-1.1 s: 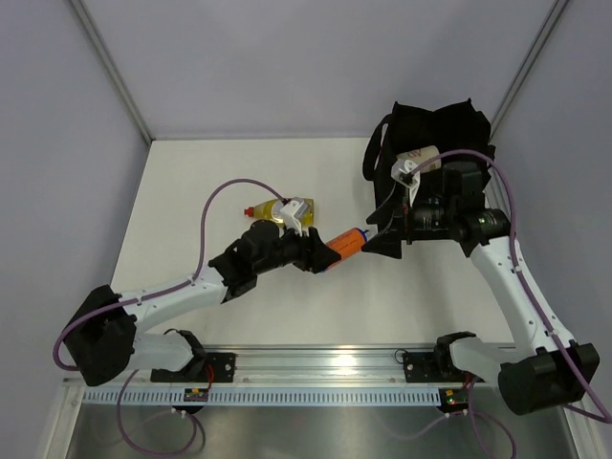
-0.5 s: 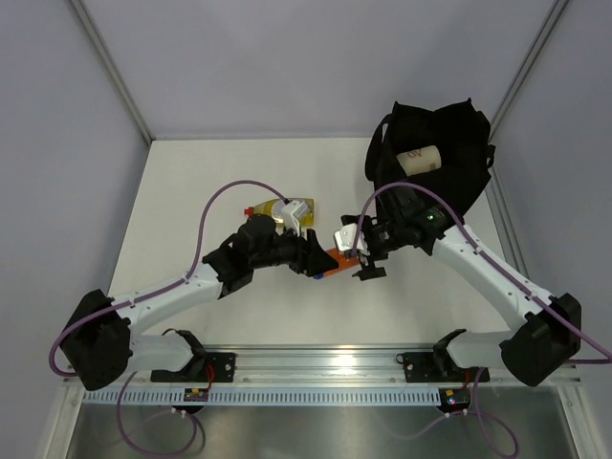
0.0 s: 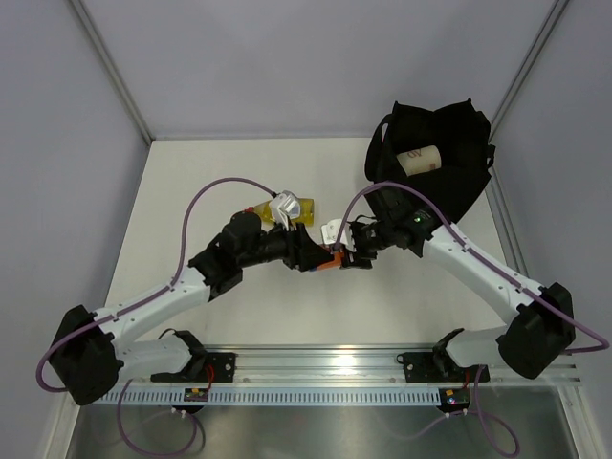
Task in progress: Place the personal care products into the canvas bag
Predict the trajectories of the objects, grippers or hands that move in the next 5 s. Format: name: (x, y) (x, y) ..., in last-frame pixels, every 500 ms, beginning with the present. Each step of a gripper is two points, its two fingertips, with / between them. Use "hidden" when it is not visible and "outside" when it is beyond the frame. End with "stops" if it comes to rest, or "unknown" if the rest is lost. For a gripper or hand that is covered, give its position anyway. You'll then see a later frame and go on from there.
orange bottle with blue ends: (332, 260) (356, 205) (428, 114) (433, 135) (424, 171) stops
yellow bottle with red cap: (283, 211) (283, 211) (283, 211) (283, 211) (283, 211) (283, 211) (287, 204) (291, 197) (300, 198) (310, 211) (310, 238)
robot's left gripper: (322, 249)/(333, 255) (273, 195)/(300, 213) (244, 229)/(274, 243) (244, 237)/(274, 245) (249, 233)/(271, 210) (276, 223)/(289, 197) (282, 222)/(292, 195) (279, 211)/(289, 187) (289, 190)/(291, 188) (299, 202)/(301, 200) (303, 237)/(305, 235)
robot's right gripper: (341, 266)/(337, 244) (363, 224)/(366, 201) (441, 106)/(460, 88) (431, 173)/(442, 159) (436, 140)/(464, 118) (422, 178)/(453, 149) (408, 206)/(433, 181) (406, 208)/(429, 182) (398, 219)/(416, 190) (341, 233)/(359, 207) (316, 230)/(339, 218)

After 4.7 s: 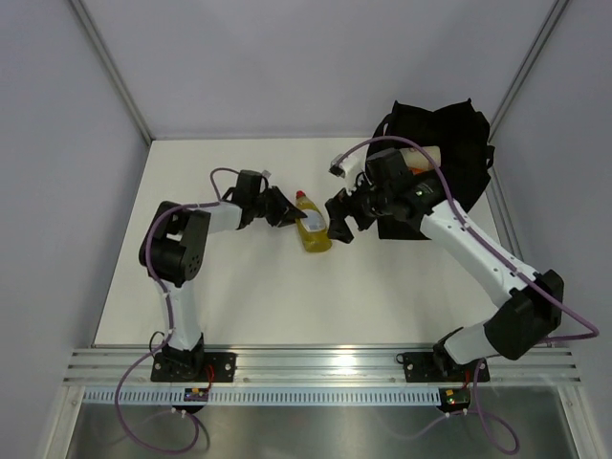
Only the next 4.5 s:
yellow bottle with red cap: (312, 224) (310, 246) (303, 232) (300, 228) (301, 223) (323, 207) (421, 102) (437, 136) hidden hidden
robot's left gripper: (303, 218)/(305, 216) (302, 238)/(303, 237) (295, 227)/(296, 227) (289, 224)/(291, 224) (290, 218)/(291, 218) (280, 199)/(290, 209) (243, 205)/(268, 220) (225, 220)/(254, 234) (224, 221)/(254, 234) (221, 227)/(251, 240)
robot's right gripper: (329, 235)/(349, 214) (315, 238)/(338, 229) (310, 245)/(323, 231) (310, 241)/(318, 223) (292, 243)/(294, 234) (302, 239)/(304, 231) (397, 123)/(408, 114) (442, 161)/(453, 152) (439, 164)/(464, 142) (453, 146)/(497, 138)

